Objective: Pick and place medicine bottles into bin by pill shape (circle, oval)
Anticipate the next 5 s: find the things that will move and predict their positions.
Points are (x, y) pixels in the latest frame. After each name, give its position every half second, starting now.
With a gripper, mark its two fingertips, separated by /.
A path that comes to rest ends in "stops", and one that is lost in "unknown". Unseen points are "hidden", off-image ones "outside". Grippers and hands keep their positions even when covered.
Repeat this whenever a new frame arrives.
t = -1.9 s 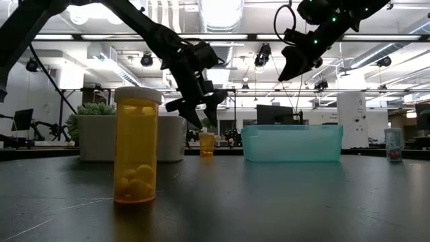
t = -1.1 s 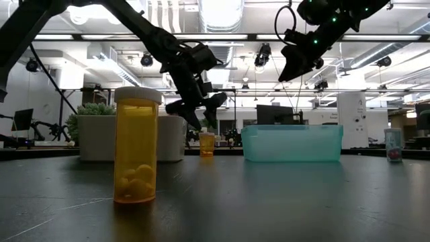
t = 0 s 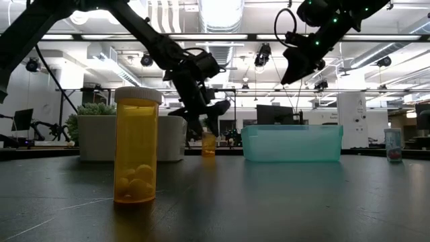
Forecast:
short amber pill bottle: (208, 143) (214, 116) (184, 87) (155, 86) hidden hidden hidden hidden hidden hidden hidden
left gripper: (201, 136)/(217, 136) (206, 108)/(222, 108) (177, 79)/(191, 79) (136, 84)/(152, 84) (120, 104)/(135, 102) (129, 115)/(143, 113) (132, 119)/(147, 116) (130, 119)/(150, 116) (137, 110)/(155, 108) (153, 90)/(166, 88) (166, 67)/(175, 65)
right gripper: (282, 84)/(289, 83) (283, 86)/(290, 85) (284, 90)/(291, 89) (284, 94)/(292, 94) (283, 93)/(290, 93) (283, 93)/(290, 93) (283, 93)/(290, 93) (284, 93)/(291, 93) (285, 94)/(292, 95) (287, 95)/(295, 96) (289, 94)/(297, 95)

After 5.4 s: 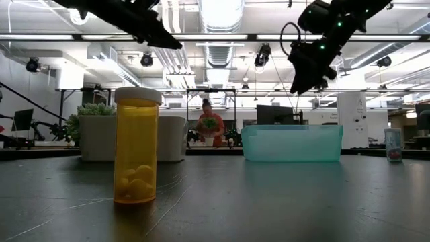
clear bottle with red pills: (394, 145) (394, 145) (394, 145) (394, 145) (394, 145) (394, 145) (393, 145) (380, 130) (348, 92) (291, 60) (220, 60)
left gripper: (177, 49)/(182, 46) (176, 51)/(181, 49) (175, 53)/(180, 51) (175, 57)/(179, 55) (175, 58)/(179, 56) (175, 58)/(179, 56) (175, 58)/(179, 56) (174, 57)/(178, 55) (171, 56)/(176, 51) (155, 50)/(161, 47) (146, 34)/(151, 32)
right gripper: (291, 93)/(299, 94) (318, 94)/(330, 97) (346, 95)/(361, 100) (372, 109)/(388, 112) (381, 122)/(397, 123) (384, 133)/(400, 133) (386, 139)/(401, 138) (375, 124)/(387, 123) (345, 87)/(355, 85) (288, 53)/(298, 54) (219, 52)/(226, 56)

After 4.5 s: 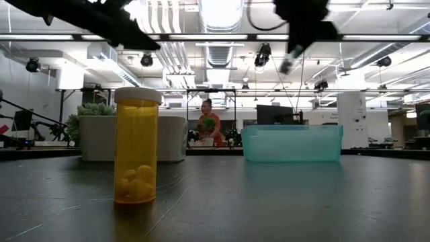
clear bottle with red pills: (291, 60) (220, 60) (185, 88) hidden hidden hidden hidden hidden hidden hidden hidden
left gripper: (155, 50)/(161, 47) (146, 34)/(151, 32) (144, 34)/(149, 31) (148, 36)/(153, 33) (151, 37)/(155, 35) (151, 38)/(156, 35) (151, 38)/(156, 36) (154, 35)/(158, 29) (175, 20)/(173, 6) (162, 38)/(173, 32) (140, 65)/(168, 72)
right gripper: (288, 53)/(298, 54) (219, 52)/(226, 56) (185, 82)/(192, 85) (181, 105)/(188, 108) (182, 112)/(189, 116) (191, 97)/(196, 102) (199, 81)/(203, 88) (233, 65)/(235, 74) (274, 38)/(270, 52) (289, 28)/(289, 35) (297, 22)/(303, 20)

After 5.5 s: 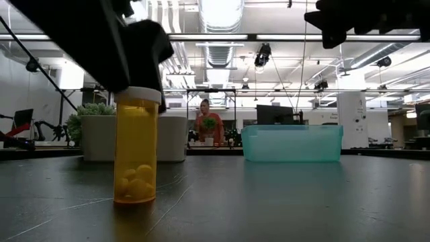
tall amber pill bottle: (136, 145) (147, 138) (158, 132) (236, 94) (269, 76) (276, 96) (281, 126) (278, 140) (276, 143) stops
left gripper: (118, 91)/(163, 112) (137, 99)/(168, 106) (155, 107)/(172, 101) (229, 82)/(241, 77) (261, 70)/(270, 65) (270, 87)/(278, 86) (275, 116)/(283, 116) (273, 129)/(285, 127) (273, 119)/(284, 119) (262, 89)/(268, 90) (232, 41)/(236, 38)
right gripper: (304, 17)/(316, 5) (302, 17)/(312, 7) (300, 17)/(308, 9) (306, 10)/(314, 4) (309, 5)/(316, 1) (309, 1)/(315, 0) (308, 0)/(314, 0) (307, 1)/(313, 0) (307, 3)/(313, 0) (300, 8)/(305, 7) (284, 20)/(286, 23)

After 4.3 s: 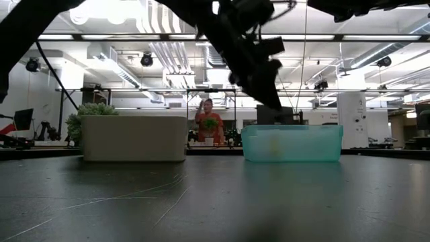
short amber pill bottle: hidden hidden hidden hidden hidden hidden hidden hidden (282, 102) (222, 70) (187, 84)
left gripper: (274, 109)/(282, 110) (244, 60)/(249, 58) (214, 11)/(216, 7) (180, 4)/(184, 1) (158, 2)/(162, 0) (154, 1)/(157, 0) (154, 4)/(157, 1) (151, 6)/(154, 3) (147, 8)/(150, 4) stops
right gripper: (307, 4)/(313, 0) (290, 15)/(294, 16) (273, 26)/(275, 33) (275, 60)/(281, 62) (293, 95)/(302, 95) (309, 124)/(323, 124) (305, 128)/(323, 128) (296, 114)/(311, 114) (278, 93)/(291, 93) (222, 58)/(235, 62) (187, 71)/(199, 75)

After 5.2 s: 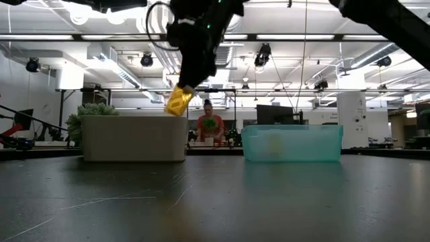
left gripper: (144, 6)/(148, 3) (145, 7)/(148, 4) (145, 7)/(148, 4) (146, 8)/(149, 5) (152, 12)/(155, 8) (154, 10)/(158, 5) stops
right gripper: (179, 86)/(191, 90) (178, 93)/(189, 96) (180, 95)/(189, 99) (197, 93)/(202, 100) (236, 82)/(241, 91) (304, 62)/(316, 74) (402, 79)/(421, 82) (429, 116)/(429, 116) (429, 129)/(429, 129) (414, 124)/(416, 124) (375, 99)/(382, 98)

